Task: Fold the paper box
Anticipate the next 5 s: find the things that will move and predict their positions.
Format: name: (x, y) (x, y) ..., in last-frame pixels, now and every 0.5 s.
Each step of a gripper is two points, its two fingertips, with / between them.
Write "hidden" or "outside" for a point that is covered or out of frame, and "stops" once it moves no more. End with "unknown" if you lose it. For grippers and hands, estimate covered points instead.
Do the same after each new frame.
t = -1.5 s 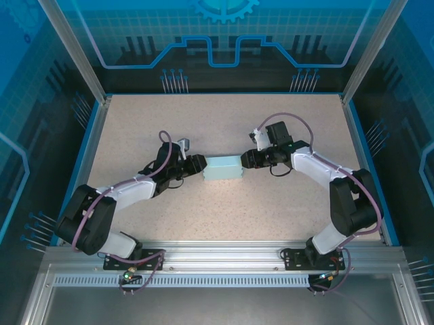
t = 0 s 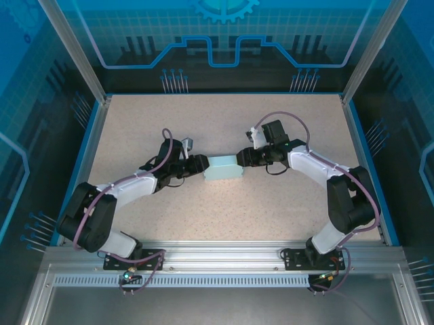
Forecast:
light blue paper box: (224, 167) (225, 155) (227, 143) (227, 142) (226, 146) (226, 149) (227, 153) stops
robot's left gripper: (202, 165)/(209, 163) (203, 155)/(210, 152) (208, 139)/(215, 136) (208, 140)/(216, 137) (208, 150)/(217, 148) (208, 159)/(217, 157) (208, 164)/(218, 162) (201, 159)/(214, 157) (182, 143)/(200, 144) (162, 145)/(186, 146) (144, 151)/(168, 152)
robot's right gripper: (237, 161)/(244, 160) (237, 152)/(244, 152) (238, 133)/(246, 133) (239, 138)/(247, 137) (240, 146)/(247, 145) (240, 158)/(247, 157) (240, 166)/(248, 165) (248, 160)/(259, 156) (264, 148)/(278, 143) (263, 154)/(286, 148) (275, 152)/(298, 145)

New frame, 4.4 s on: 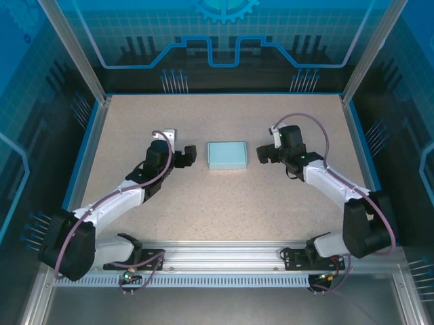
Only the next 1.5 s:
robot's left gripper: (167, 145)/(191, 146) (143, 149)/(167, 149) stops
robot's right gripper: (263, 150)/(285, 144) (271, 152)/(293, 145) (276, 158)/(298, 152) (278, 154)/(300, 149)

